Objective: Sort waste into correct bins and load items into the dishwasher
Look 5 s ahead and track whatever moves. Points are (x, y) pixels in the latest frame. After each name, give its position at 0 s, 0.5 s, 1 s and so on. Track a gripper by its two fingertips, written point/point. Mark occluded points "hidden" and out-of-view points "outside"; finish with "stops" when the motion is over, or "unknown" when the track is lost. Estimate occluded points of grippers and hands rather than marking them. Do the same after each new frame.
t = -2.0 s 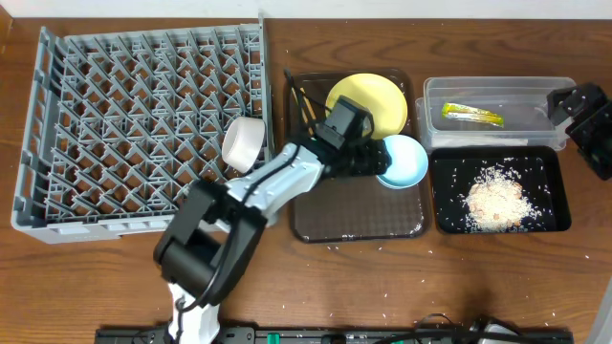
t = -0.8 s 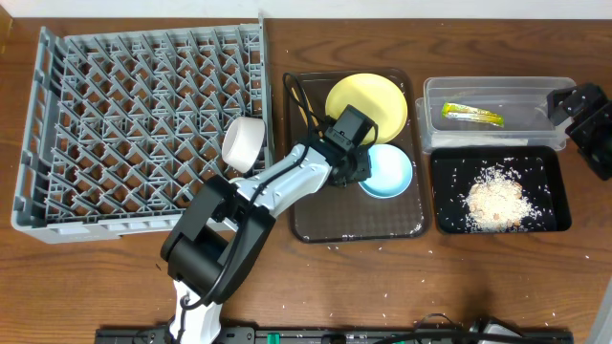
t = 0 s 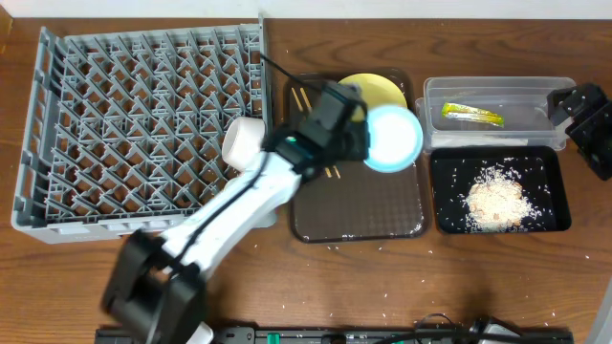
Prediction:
light blue bowl: (388, 139) (258, 56) (245, 62) (233, 68) (220, 75) (232, 88) (241, 97) stops
robot's left gripper: (360, 136)/(362, 136) (220, 59)/(222, 59) (180, 59)/(182, 59) (186, 70)/(188, 70) (200, 80)/(203, 81) (225, 83)/(238, 89) (235, 72)/(267, 84) (301, 106)/(334, 96) (326, 138)/(347, 125) (339, 141)/(354, 130) (345, 135)/(347, 134)

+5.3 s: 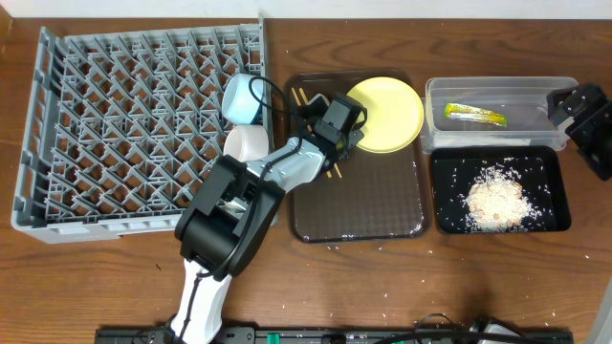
yellow plate: (383, 115) (368, 104) (382, 66) (274, 65) (193, 63) (170, 65) (159, 70) (152, 77) (162, 78) stops
robot's left gripper: (345, 133)/(346, 132) (333, 123)/(334, 122) (333, 78)/(334, 77) (215, 64)/(217, 63) (152, 49)/(153, 49) (127, 48)/(129, 48) (133, 56)/(150, 59) (178, 70)/(180, 70) (197, 84)/(198, 84) (193, 87)/(194, 87) (159, 92)/(161, 92)

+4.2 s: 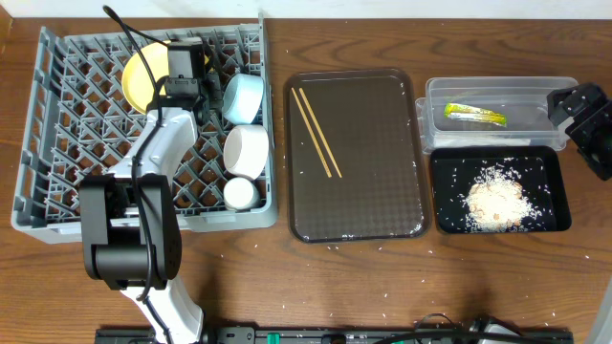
yellow plate: (165, 78) (165, 79) (165, 79) (165, 79) (165, 79) (165, 78) (156, 81) (156, 81) (152, 79) (154, 77) (168, 66)
robot's left gripper: (197, 85)/(198, 85) (176, 92)/(177, 92) (154, 92)/(156, 92) (216, 73)/(218, 73) (227, 85)/(229, 85) (221, 89)/(223, 89) (206, 90)/(208, 90) (197, 77)/(199, 77) (200, 91)/(201, 90) (201, 97)/(202, 97) (203, 108)/(205, 108)

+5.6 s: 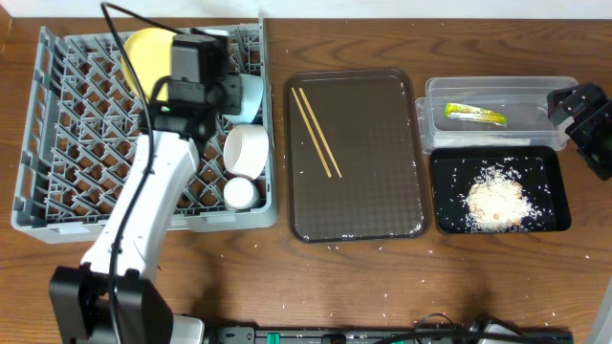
yellow plate: (163, 68) (155, 82) (155, 82) (148, 83) (167, 92) (188, 101) (189, 106) stops
robot's left gripper: (215, 81)/(236, 82) (218, 73)/(233, 73) (197, 79)/(198, 79) (199, 90)/(200, 90) (205, 102)/(207, 101) (205, 77)/(207, 77) (301, 106)/(320, 106) (305, 141)/(320, 138) (311, 145)/(313, 144) (309, 140)/(311, 140) (257, 122)/(259, 122)

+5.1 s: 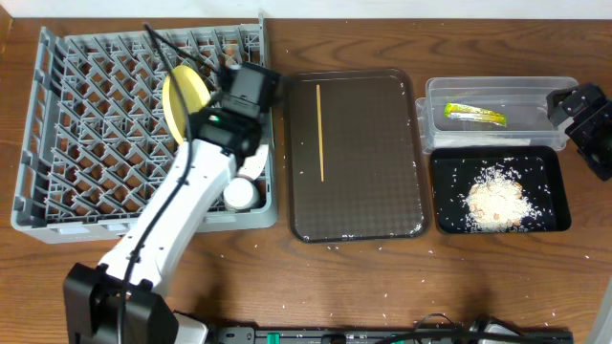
wooden chopstick: (320, 133) (320, 133) (320, 133) (321, 133) (323, 133) (323, 131) (278, 122) (211, 117) stops
robot's left gripper: (234, 122)/(236, 121) (181, 117)/(204, 115) (278, 110)/(300, 111) (309, 132)/(328, 132) (315, 146)/(332, 146) (322, 148)/(323, 148) (246, 107)/(248, 107) (185, 121)/(209, 120) (165, 126)/(201, 121) (188, 151)/(234, 136) (137, 126)/(192, 116)

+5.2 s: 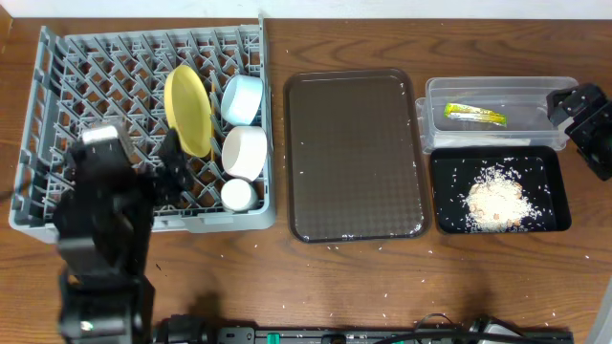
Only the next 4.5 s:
robot's left gripper: (119, 143)/(173, 131) (138, 184)/(185, 173) (152, 200)/(197, 191) stops
robot's right gripper: (553, 95)/(585, 134) (553, 95)/(585, 135) (553, 95)/(585, 135) (553, 95)/(585, 135) (553, 95)/(585, 135) (531, 95)/(577, 120) (436, 173)/(491, 157) (428, 203)/(479, 189) stops

